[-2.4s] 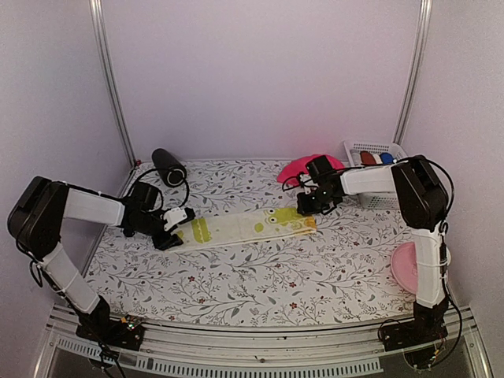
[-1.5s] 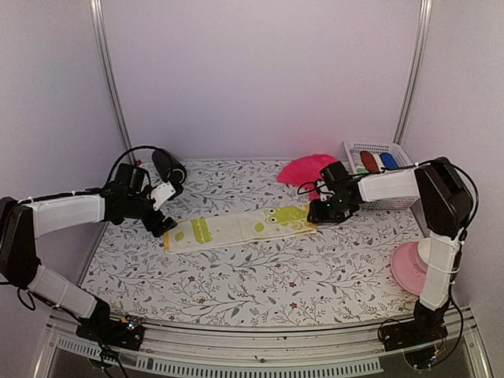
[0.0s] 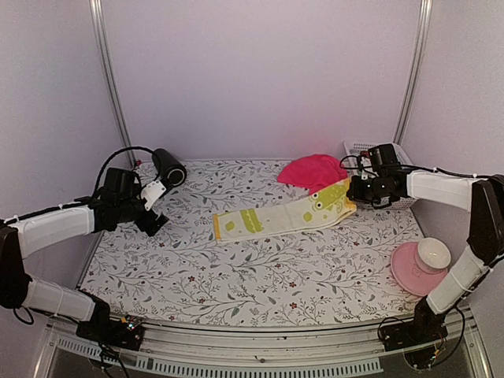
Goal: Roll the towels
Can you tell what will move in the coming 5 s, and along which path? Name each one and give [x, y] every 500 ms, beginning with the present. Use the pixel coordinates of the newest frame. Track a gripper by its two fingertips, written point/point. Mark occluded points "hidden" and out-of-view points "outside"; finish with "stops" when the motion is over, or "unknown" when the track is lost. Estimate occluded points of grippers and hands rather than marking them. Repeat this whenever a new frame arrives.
white and yellow patterned towel: [285, 217] [270, 217] [260, 220] [254, 222] stops
robot's left gripper: [150, 197]/[168, 220] [150, 198]/[168, 221] [150, 200]/[168, 222] [150, 200]/[168, 223] [151, 200]/[168, 223] [150, 200]/[168, 223] [151, 202]/[169, 224] [151, 202]/[169, 224] [162, 190]/[179, 210] [210, 190]/[220, 203] [221, 209]/[224, 213]
robot's right gripper: [346, 195]/[347, 195] [281, 183]/[281, 183] [252, 196]/[253, 196] [248, 208]/[248, 208] [244, 209]/[245, 209] [247, 202]/[248, 202] [246, 206]/[247, 206] [240, 210]/[244, 209] [251, 209]/[254, 209] [268, 206]/[270, 206] [269, 212]/[270, 212]

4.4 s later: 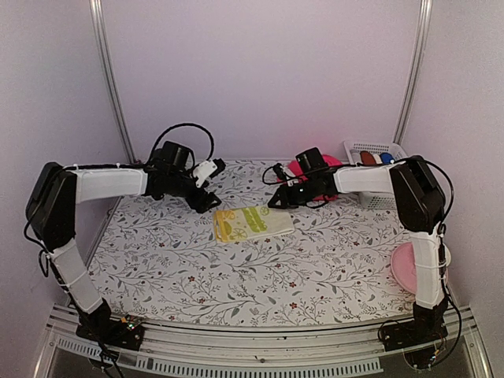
white and yellow patterned towel: [253, 224] [253, 224] [253, 224] [253, 224] [253, 224] [247, 224] [236, 230] [232, 238] [233, 238] [239, 232] [247, 224]
robot's left gripper: [207, 186]/[219, 203] [222, 206]/[224, 209] [218, 215]/[220, 218] [215, 210]/[221, 218] [207, 180]/[223, 201] [181, 194]/[198, 214] [170, 187]/[187, 205] [165, 189]/[183, 206] [163, 190]/[181, 208] [165, 193]/[181, 213] [200, 213]/[205, 244]
robot's right gripper: [268, 206]/[271, 206] [269, 212]/[270, 212] [273, 213]/[274, 213] [277, 216]/[279, 216] [286, 209]/[288, 208] [282, 227]/[284, 226] [246, 258]/[247, 257] [220, 209]/[222, 208] [225, 221]/[227, 221] [241, 212]/[243, 211] [258, 194]/[267, 193]

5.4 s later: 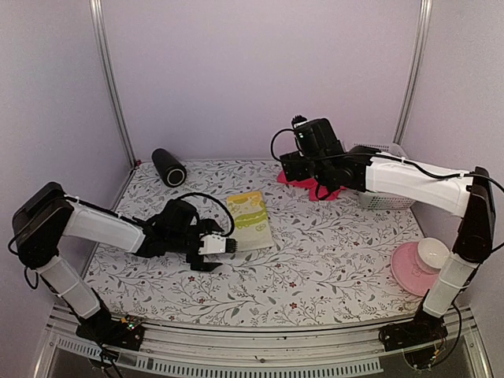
white and yellow patterned towel: [250, 221] [250, 221] [248, 222] [247, 222] [244, 226] [241, 231] [238, 235] [237, 240] stops
robot's left gripper: [223, 232]/[221, 263] [233, 237]/[231, 259] [234, 242]/[234, 250] [230, 248]/[230, 248] [223, 250]/[223, 250] [218, 257]/[218, 257] [217, 259]/[217, 260] [213, 264]/[213, 265] [212, 263]/[212, 267] [213, 254]/[213, 260] [213, 252]/[214, 258]
robot's right gripper: [288, 161]/[321, 151] [309, 189]/[340, 177] [312, 197]/[343, 184] [286, 229]/[305, 202] [256, 259]/[262, 233] [247, 267]/[251, 246] [248, 265]/[250, 255] [246, 267]/[246, 266] [247, 265]/[247, 264] stops

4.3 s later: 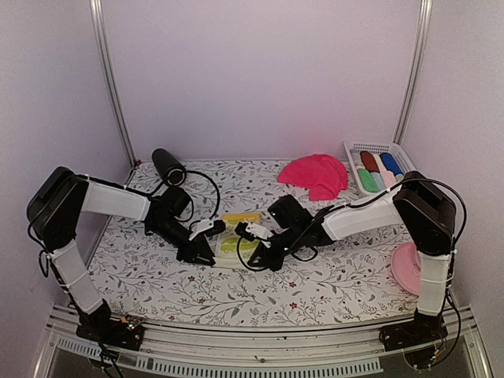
robot's left gripper: [213, 258]/[213, 263] [214, 252]/[214, 258] [213, 252]/[213, 257] [210, 246]/[211, 251] [203, 241]/[204, 249] [217, 258]/[214, 272] [218, 258]/[215, 271] [219, 257]/[217, 267] [219, 259]/[219, 260] [222, 262]/[222, 262] [222, 262]/[222, 262]
robot's right gripper: [250, 264]/[250, 263] [249, 265]/[250, 264] [250, 265]/[251, 264] [251, 263]/[251, 262] [251, 262]/[251, 261] [251, 261]/[251, 261] [251, 262]/[251, 261] [251, 262]/[251, 261] [251, 262]/[252, 261] [257, 260]/[265, 250] [255, 273]/[259, 250]

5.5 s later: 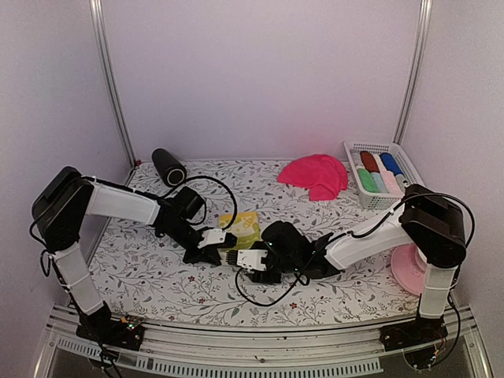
robot's left gripper: [219, 263]/[219, 263] [219, 264]/[219, 264] [217, 261]/[216, 265] [207, 252]/[205, 269] [203, 252]/[203, 267] [210, 261]/[209, 274] [214, 261]/[212, 273] [215, 260]/[215, 264] [217, 261]/[217, 261] [221, 263]/[221, 263] [219, 267]/[219, 267]
robot's right gripper: [247, 274]/[249, 253] [248, 271]/[249, 255] [245, 266]/[245, 265] [242, 270]/[242, 269] [241, 268]/[242, 267] [241, 265]/[241, 264] [241, 265]/[241, 265] [241, 266]/[242, 264] [248, 264]/[251, 255] [249, 277]/[251, 254] [247, 281]/[248, 260]

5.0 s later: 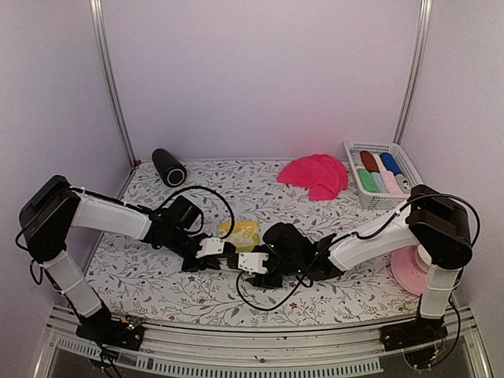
robot's left gripper: [219, 267]/[219, 267] [218, 266]/[218, 267] [218, 266]/[217, 267] [206, 251]/[205, 267] [200, 256]/[200, 271] [209, 263]/[207, 275] [213, 257]/[213, 265] [216, 263]/[216, 263] [219, 261]/[219, 261] stops
robot's right gripper: [246, 280]/[248, 260] [245, 281]/[245, 263] [243, 270]/[243, 267] [241, 272]/[241, 270] [237, 272]/[237, 270] [238, 270]/[239, 269] [239, 269]/[239, 268] [241, 270]/[243, 265] [255, 266]/[258, 251] [242, 280]/[243, 261] [242, 274]/[244, 256]

